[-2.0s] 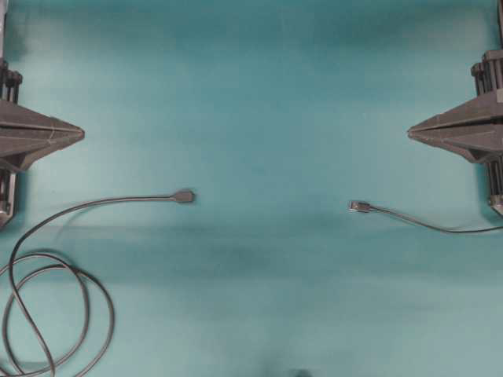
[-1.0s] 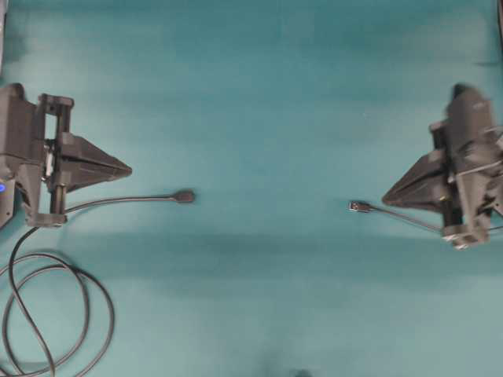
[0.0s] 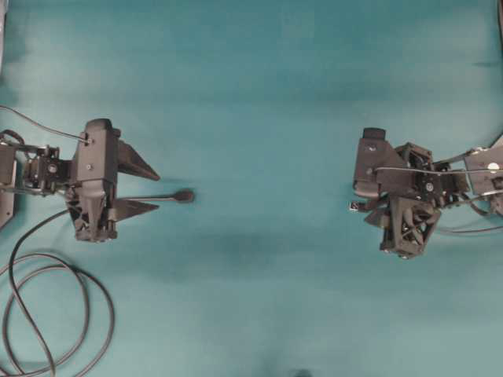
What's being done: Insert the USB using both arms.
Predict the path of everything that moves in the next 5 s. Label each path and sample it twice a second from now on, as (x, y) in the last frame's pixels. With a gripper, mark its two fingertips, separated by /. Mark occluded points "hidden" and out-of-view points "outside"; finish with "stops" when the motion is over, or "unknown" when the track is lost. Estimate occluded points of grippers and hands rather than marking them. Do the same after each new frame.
black USB socket connector: (183, 196) (183, 196) (183, 196) (183, 196) (183, 196) (183, 196) (183, 196) (183, 196) (183, 196) (180, 201) (177, 206)
robot's left gripper: (152, 175)/(150, 216) (155, 177)/(153, 219) (155, 177)/(153, 219) (155, 178)/(153, 220) (155, 183)/(152, 224) (165, 188)/(162, 228) (173, 184)/(172, 221) (178, 181)/(178, 214) (178, 193)/(178, 214) (176, 198)/(176, 209) (171, 203)/(170, 214)
robot's right gripper: (357, 228)/(359, 210) (354, 235)/(358, 202) (357, 233)/(360, 204) (358, 227)/(360, 209) (353, 227)/(355, 212) (351, 227)/(353, 212) stops

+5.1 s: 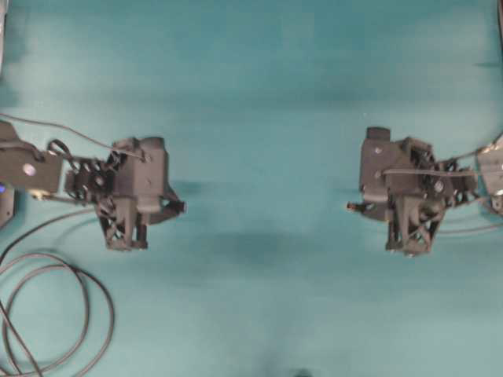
black USB socket connector: (176, 207) (177, 209) (168, 222) (164, 231) (209, 254) (231, 233) (247, 230) (265, 224) (269, 228) (277, 228) (284, 227)
USB plug with metal tip: (358, 207) (364, 199) (359, 180) (361, 165) (344, 183) (335, 188) (330, 192) (326, 198) (317, 203) (312, 210) (309, 213)
robot's left gripper: (171, 202)/(171, 214) (166, 207)/(169, 217) (158, 219)/(161, 227) (146, 233)/(146, 234) (198, 262)/(197, 261) (220, 239)/(219, 235) (237, 236)/(236, 232) (256, 227)/(255, 223) (260, 233)/(259, 228) (265, 233)/(264, 228) (273, 233)/(271, 228)
robot's right gripper: (354, 224)/(354, 210) (362, 219)/(362, 204) (363, 196)/(362, 180) (363, 181)/(366, 166) (346, 199)/(347, 185) (343, 200)/(342, 188) (334, 205)/(333, 195) (334, 212)/(332, 201) (327, 211)/(325, 200) (322, 222)/(320, 211) (319, 223)/(316, 213)

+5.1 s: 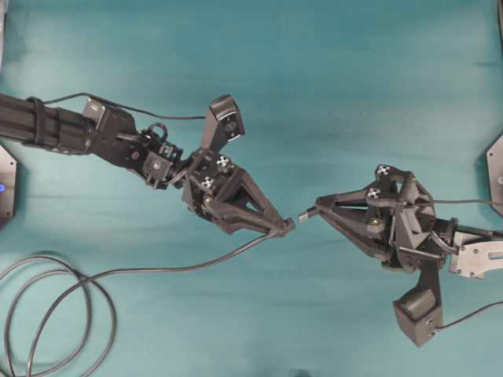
black USB socket connector: (285, 227) (287, 227) (288, 227) (288, 232) (288, 229) (288, 224) (288, 219) (290, 217) (291, 216) (295, 220) (295, 225)
robot's left gripper: (275, 232)/(274, 227) (276, 233)/(275, 228) (278, 233)/(277, 228) (278, 238)/(278, 234) (279, 234)/(278, 229) (282, 231)/(281, 226) (279, 224)/(278, 219) (279, 222)/(279, 217) (280, 218)/(280, 213) (290, 224)/(289, 219) (287, 225)/(287, 220)
robot's right gripper: (319, 222)/(316, 212) (319, 226)/(315, 216) (319, 228)/(315, 218) (318, 228)/(314, 219) (318, 228)/(314, 219) (318, 226)/(314, 216) (319, 223)/(315, 213) (318, 218)/(314, 208) (318, 222)/(313, 213) (317, 224)/(312, 214) (314, 230)/(309, 220)

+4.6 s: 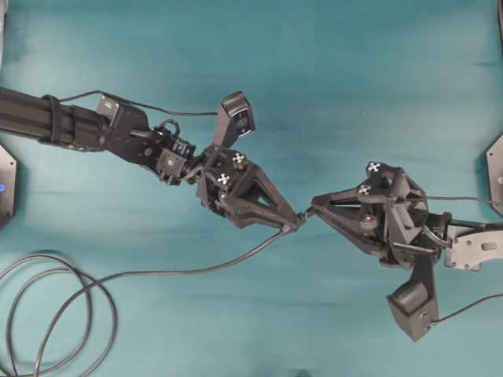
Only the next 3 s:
black USB socket connector: (296, 221) (295, 225) (299, 228) (300, 219) (299, 211) (289, 208) (271, 210)
USB plug with metal tip: (309, 213) (309, 217) (311, 218) (313, 210) (314, 203) (305, 198) (286, 205)
robot's left gripper: (289, 224)/(289, 220) (288, 225)/(287, 220) (296, 225)/(296, 220) (296, 224)/(296, 219) (294, 215)/(294, 210) (286, 205)/(289, 208) (265, 202)/(269, 212)
robot's right gripper: (316, 225)/(311, 216) (314, 231)/(309, 222) (314, 236)/(308, 227) (313, 235)/(308, 224) (320, 255)/(313, 216) (384, 192)/(395, 136) (393, 174)/(407, 120)

